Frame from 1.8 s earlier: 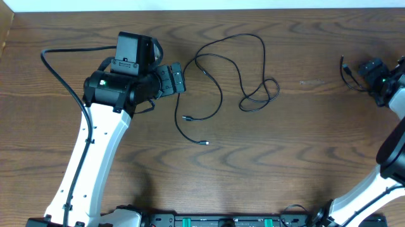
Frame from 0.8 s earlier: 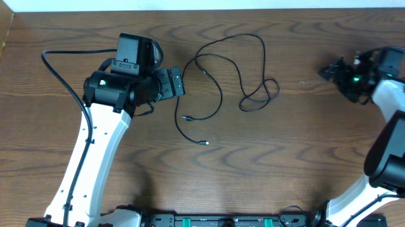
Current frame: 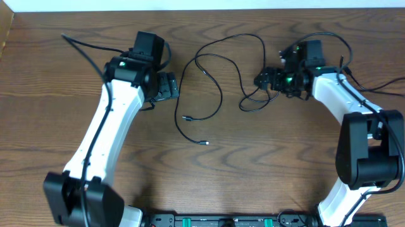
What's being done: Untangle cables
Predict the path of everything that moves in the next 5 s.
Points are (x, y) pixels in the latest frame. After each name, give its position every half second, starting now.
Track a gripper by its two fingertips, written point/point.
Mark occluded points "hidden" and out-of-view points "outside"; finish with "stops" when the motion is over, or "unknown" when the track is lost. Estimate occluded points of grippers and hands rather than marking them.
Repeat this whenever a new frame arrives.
robot's left gripper: (139, 96)/(170, 91) (147, 105)/(177, 101) (150, 105)/(178, 101) (155, 104)/(183, 98) (159, 104)/(186, 98) (166, 103)/(193, 98) (168, 99)/(195, 93) (167, 104)/(194, 99) (168, 105)/(194, 100) (171, 107)/(197, 102) (197, 103)/(223, 99)
robot's right gripper: (255, 81)/(278, 86) (247, 84)/(271, 87) stops

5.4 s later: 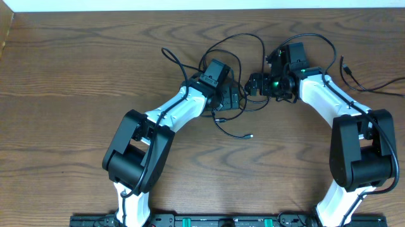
long black cable: (236, 84) (235, 84) (235, 84) (235, 84) (235, 84) (234, 83) (234, 83) (233, 83) (233, 80) (241, 80) (248, 82)
robot's left gripper: (211, 104)/(237, 102) (196, 89)/(221, 84) (168, 83)/(194, 75) (160, 86)/(186, 77) (160, 86)/(186, 77) (160, 87)/(186, 78) (160, 88)/(186, 79) stops
robot's right gripper: (246, 87)/(270, 90) (251, 86)/(277, 87) (255, 68)/(282, 63) (242, 74)/(265, 68) (227, 82)/(249, 73) (219, 87)/(240, 78) (231, 86)/(246, 80) (235, 85)/(235, 85) (237, 84)/(237, 84) (265, 37)/(265, 37) (277, 63)/(277, 63)

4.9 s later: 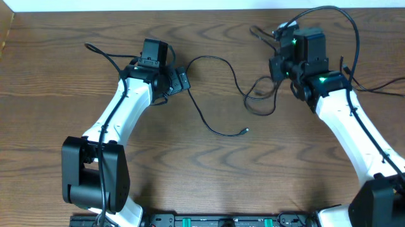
long black cable: (248, 80) (247, 83) (245, 86) (244, 86) (248, 81) (272, 67) (305, 58) (323, 57) (330, 57) stops
short black cable: (372, 82) (372, 82) (372, 82) (372, 82) (372, 82) (372, 82) (377, 78) (382, 73) (383, 70) stops
robot's right gripper: (277, 56)/(277, 56) (263, 84)/(274, 81) (235, 99)/(254, 91) (229, 100)/(244, 93) (248, 92)/(248, 92) (286, 76)/(286, 76) (327, 70)/(327, 70) (350, 76)/(353, 77) (339, 61)/(352, 66) (277, 68)/(295, 66) (239, 91)/(262, 83)

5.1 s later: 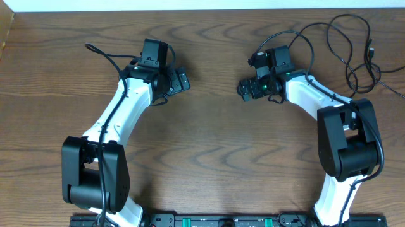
long black cable: (333, 57) (339, 56) (344, 54) (354, 53) (361, 52) (364, 53) stops
short black cable: (383, 70) (384, 69) (385, 68) (388, 63) (391, 57) (393, 53) stops
robot's right gripper: (239, 90)/(262, 82) (259, 82)/(282, 78) (298, 74)/(315, 74) (323, 73)/(340, 76) (349, 78)/(350, 78) (367, 90)/(371, 93) (372, 77)/(382, 83) (354, 65)/(384, 80) (340, 72)/(367, 90) stops

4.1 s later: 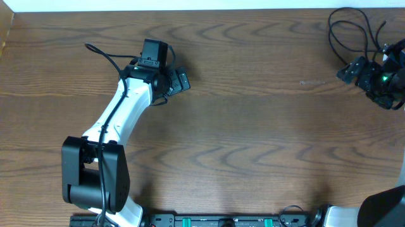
robot's left gripper: (159, 92)/(186, 83) (159, 92)/(186, 83) (159, 92)/(186, 83) (159, 92)/(186, 83) (159, 92)/(186, 83) (157, 86)/(184, 76) (149, 72)/(179, 63) (134, 68)/(167, 58) (125, 79)/(157, 71) (120, 100)/(148, 99) (103, 109)/(131, 105)

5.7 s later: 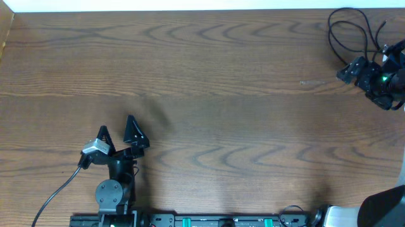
robot's left gripper: (106, 125)/(132, 117) (108, 134)/(133, 123) (112, 131)/(142, 125) stops
robot's right gripper: (340, 73)/(366, 91) (340, 73)/(366, 91) (340, 72)/(366, 91) (340, 72)/(366, 91) (340, 73)/(366, 91) (340, 72)/(366, 91) (340, 72)/(366, 91) (341, 67)/(368, 84) (312, 57)/(342, 62) (305, 86)/(336, 86) (299, 115)/(329, 113)

